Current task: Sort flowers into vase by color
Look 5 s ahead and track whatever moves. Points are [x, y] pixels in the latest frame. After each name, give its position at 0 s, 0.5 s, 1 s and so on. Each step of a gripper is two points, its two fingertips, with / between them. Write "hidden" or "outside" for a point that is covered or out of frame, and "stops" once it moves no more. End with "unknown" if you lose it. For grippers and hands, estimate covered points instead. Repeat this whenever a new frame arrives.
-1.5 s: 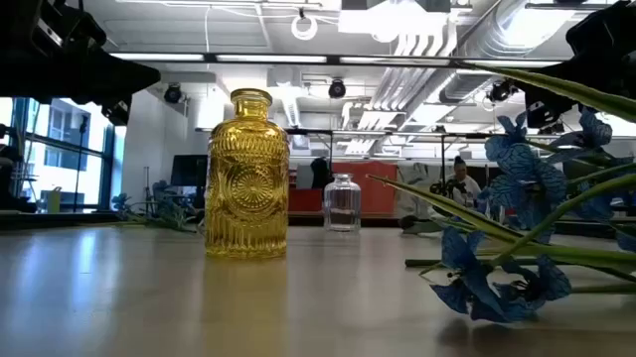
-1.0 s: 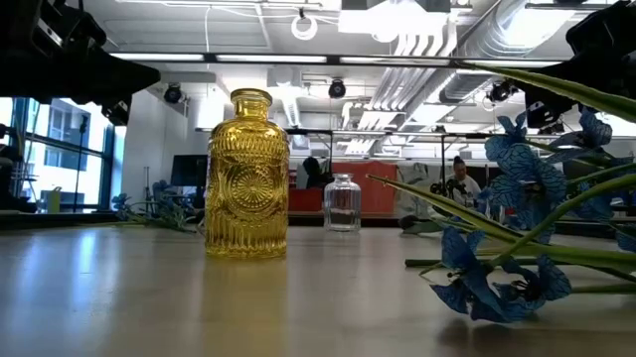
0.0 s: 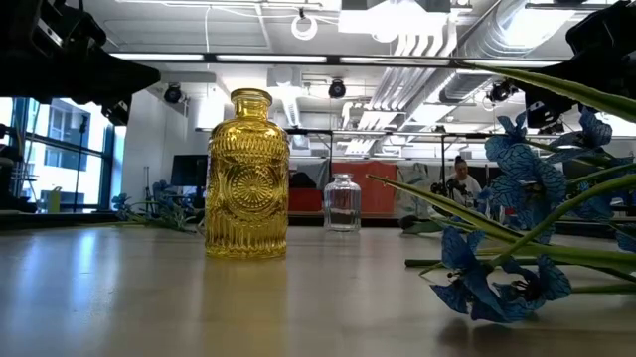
thin-stemmed flower with round bud: [191, 220] [191, 220] [191, 220] [191, 220] [191, 220] [191, 220] [191, 220] [205, 188] [250, 92] [250, 34] [264, 16]
robot's left gripper: [160, 78]/[160, 78] [160, 78]/[160, 78] [160, 78]/[160, 78] [175, 7]/[175, 7] [222, 99]/[227, 95] [194, 184]/[212, 183] [195, 219]/[214, 219] [205, 227]/[207, 227] [274, 87]/[274, 87] outside outside

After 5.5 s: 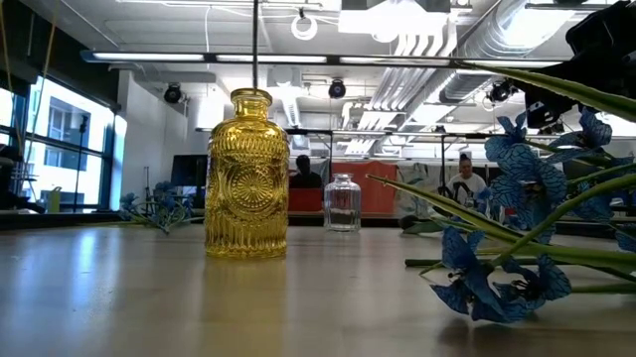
thin-stemmed flower with round bud: [255, 44] [253, 54] [248, 65] [242, 109] [252, 111] stops
robot's left gripper: outside outside outside outside outside outside outside [246, 33]/[256, 13] [239, 49]/[241, 24] [206, 41]/[207, 14] [206, 43]/[207, 16]
robot's right gripper: [515, 82]/[515, 82] [515, 83]/[515, 83] [515, 82]/[515, 82] [515, 82]/[515, 82] [515, 82]/[515, 82] [515, 82]/[515, 82] [502, 69]/[502, 69] [492, 39]/[492, 39] [462, 157]/[463, 157] [439, 197]/[458, 213] [432, 227]/[455, 240]

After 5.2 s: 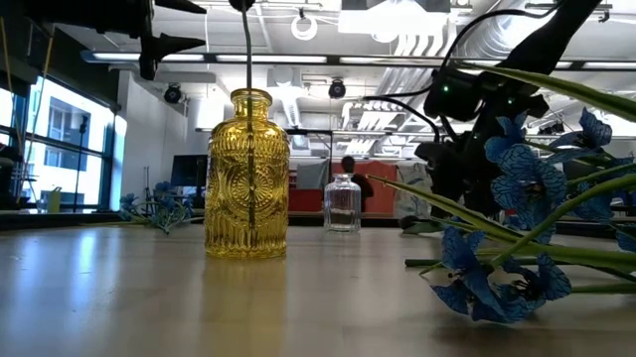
flower with broad green leaf: [443, 225] [419, 84] hidden hidden [257, 38] [262, 49] [265, 70] [262, 91] stops
robot's left gripper: [206, 43]/[207, 16] [199, 48]/[202, 23] [196, 57]/[201, 34] [196, 58]/[201, 34] [196, 58]/[201, 34] [196, 59]/[201, 35] [194, 68]/[200, 45] stops
robot's right gripper: [434, 230]/[454, 239] [390, 103]/[391, 104] outside outside outside outside outside outside outside/[433, 12] outside outside

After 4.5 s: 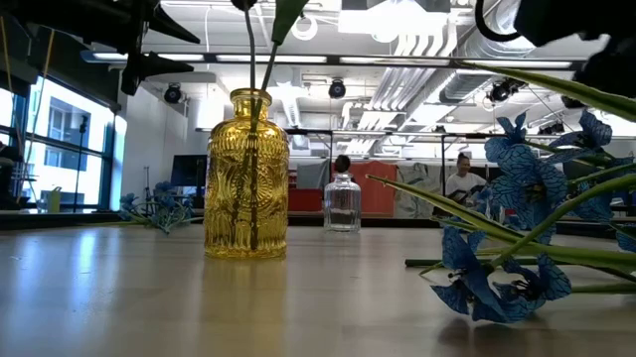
flower with broad green leaf: [532, 262] [532, 262] [529, 219] [523, 111] [422, 42] [364, 23] [354, 17] [351, 11] [349, 7] [347, 5] hidden
robot's left gripper: [194, 70]/[200, 46] [194, 70]/[200, 46] [194, 69]/[200, 46] [198, 11]/outside [204, 3]/outside outside outside outside outside outside outside
robot's right gripper: outside outside outside outside [394, 4]/[394, 4] outside outside outside outside outside outside

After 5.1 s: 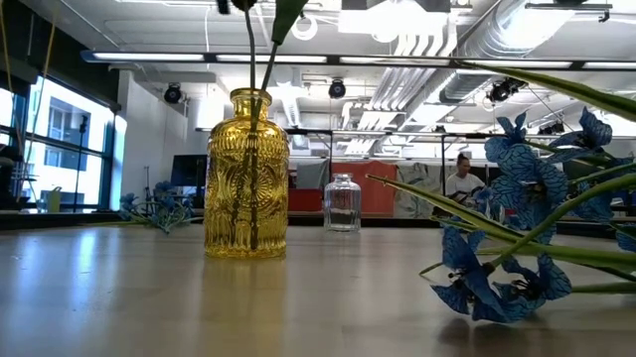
flower with broad green leaf: hidden hidden hidden hidden [217, 20] [231, 33] [242, 52] [246, 69] [249, 86] [243, 90] [238, 91]

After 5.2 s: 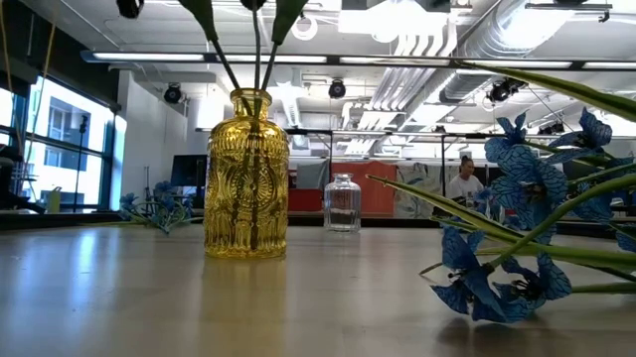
blue flower sprig: [489, 212] [489, 212] [489, 212] [485, 212] [465, 210] [409, 150] [346, 72] [346, 77] [347, 84] [350, 97] [359, 127]
robot's left gripper: outside outside [225, 34]/[235, 10] [224, 42]/[235, 19] [224, 43]/[233, 21] [204, 29]/[211, 7] [206, 23]/[212, 1] [208, 6]/outside stops
robot's right gripper: outside/[432, 5] [485, 159]/[519, 164] [474, 219]/[508, 230] [457, 221]/[492, 231] [456, 241]/[491, 244] [449, 217]/[451, 217] [343, 74]/[343, 74] [339, 88]/[339, 88] [335, 111]/[336, 111] [344, 110]/[348, 115] [371, 95]/[382, 110]

